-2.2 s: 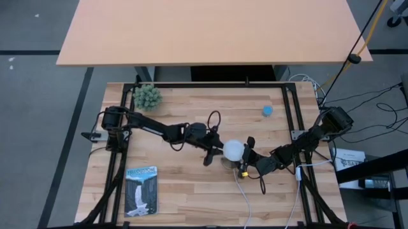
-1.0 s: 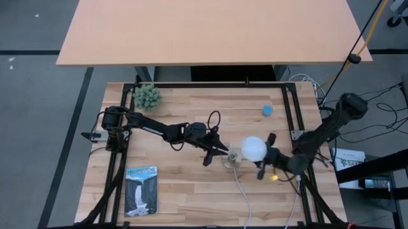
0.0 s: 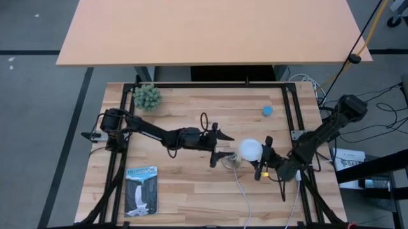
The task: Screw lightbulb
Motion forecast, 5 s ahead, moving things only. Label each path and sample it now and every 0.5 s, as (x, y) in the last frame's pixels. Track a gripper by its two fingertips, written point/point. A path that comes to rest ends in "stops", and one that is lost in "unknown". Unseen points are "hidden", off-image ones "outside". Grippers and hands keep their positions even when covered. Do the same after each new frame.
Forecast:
white lightbulb: (251, 151) (240, 147) (238, 143) (240, 142) (240, 143) (239, 145) (238, 146) (238, 148) stops
robot's left gripper: (234, 140)/(234, 153) (235, 141)/(235, 155) (238, 139)/(239, 151) (238, 140)/(239, 149) (238, 144)/(238, 152) (236, 147)/(236, 156) (238, 146)/(238, 154) (237, 148)/(237, 156) stops
robot's right gripper: (242, 155)/(244, 149) (233, 152)/(234, 145) (229, 148)/(230, 141) (232, 150)/(234, 140) (244, 160)/(245, 151) (256, 168)/(257, 164) (255, 162)/(256, 162) (247, 153)/(247, 153) (244, 150)/(244, 150) stops

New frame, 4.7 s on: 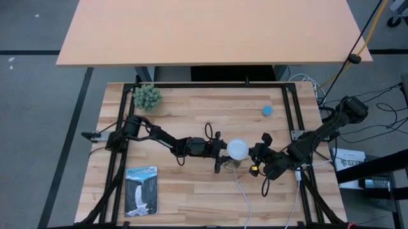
robot's right gripper: (243, 150)/(243, 149) (242, 151)/(243, 150) (242, 155)/(242, 155) (240, 154)/(240, 154) (237, 156)/(237, 155) (237, 155)/(237, 155) (237, 157)/(238, 157) (239, 156)/(239, 155) (237, 155)/(237, 155) (239, 161)/(239, 161) (242, 160)/(242, 160)

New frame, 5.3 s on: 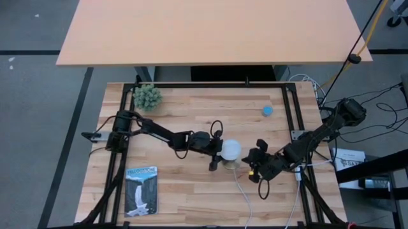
white lightbulb: (231, 150) (234, 151) (234, 151) (233, 150) (233, 148) (233, 146) (228, 159) (218, 181) (200, 209) (197, 215) (197, 215)
robot's left gripper: (232, 151)/(232, 158) (234, 153)/(233, 160) (232, 153)/(232, 160) (231, 151)/(231, 158) (231, 149)/(231, 156) (231, 146)/(231, 153) (231, 151)/(230, 158) (231, 153)/(230, 160) (230, 139)/(230, 146) (216, 140)/(215, 147) (188, 160)/(186, 168)
robot's right gripper: (242, 160)/(242, 160) (243, 161)/(243, 161) (242, 169)/(242, 168) (237, 170)/(237, 170) (241, 174)/(241, 174) (231, 173)/(231, 173) (243, 165)/(243, 165) (243, 163)/(243, 163) (247, 156)/(247, 156) stops

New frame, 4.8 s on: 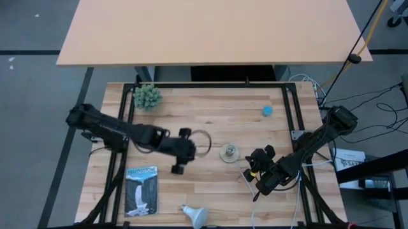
white lightbulb: (197, 215) (197, 215) (197, 215) (197, 215) (197, 215) (198, 216) (208, 195) (221, 183) (234, 171) (240, 156) (244, 144)
robot's left gripper: (195, 150)/(194, 158) (186, 172)/(184, 180) (187, 180)/(186, 187) (186, 181)/(187, 193) (185, 206)/(183, 218) (193, 204)/(191, 216) (205, 187)/(206, 193) (219, 171)/(219, 178) (230, 168)/(231, 174) (233, 157)/(234, 164) (243, 144)/(243, 149)
robot's right gripper: (246, 157)/(246, 157) (245, 157)/(245, 157) (245, 161)/(245, 161) (247, 168)/(247, 168) (245, 171)/(245, 171) (244, 172)/(244, 172) (245, 172)/(245, 172) (245, 175)/(245, 175) (239, 175)/(239, 175) (243, 156)/(243, 156) (247, 139)/(247, 139)

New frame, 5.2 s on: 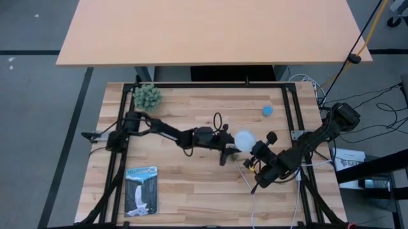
white lightbulb: (244, 142) (239, 145) (235, 146) (233, 143) (232, 142) (233, 143) (234, 144) (235, 145) (235, 145) (240, 147) (247, 163)
robot's left gripper: (243, 146)/(243, 152) (243, 150)/(242, 156) (241, 141)/(242, 152) (237, 139)/(238, 151) (234, 143)/(235, 154) (235, 147)/(235, 156) stops
robot's right gripper: (246, 139)/(246, 139) (242, 144)/(242, 144) (236, 142)/(236, 142) (235, 142)/(235, 142) (235, 146)/(235, 146) (236, 149)/(236, 149) (238, 149)/(238, 149) (247, 141)/(247, 141) (259, 147)/(259, 147) (254, 146)/(254, 146) (253, 144)/(253, 144)

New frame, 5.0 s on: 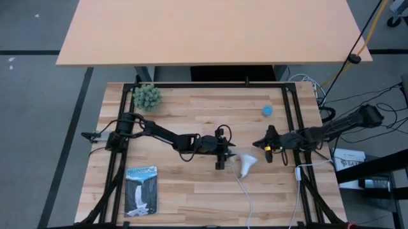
white lightbulb: (247, 163) (254, 177) (256, 185) (256, 186) (257, 184) (258, 179) (259, 175) (257, 169) (259, 163) (265, 154) (268, 149)
robot's left gripper: (235, 146)/(235, 155) (236, 145)/(237, 153) (240, 150)/(240, 159) (243, 169)/(242, 178) (251, 177)/(250, 186) (253, 174)/(253, 183) (251, 174)/(251, 179) (253, 171)/(253, 177) (240, 152)/(240, 157) (217, 140)/(218, 144) (208, 139)/(209, 143)
robot's right gripper: (253, 144)/(253, 144) (256, 143)/(256, 143) (262, 142)/(262, 142) (261, 143)/(261, 143) (260, 145)/(260, 145) (260, 145)/(260, 145) (260, 145)/(260, 145) (260, 145)/(260, 145) (261, 149)/(261, 149) (264, 151)/(264, 151) (272, 151)/(272, 151)

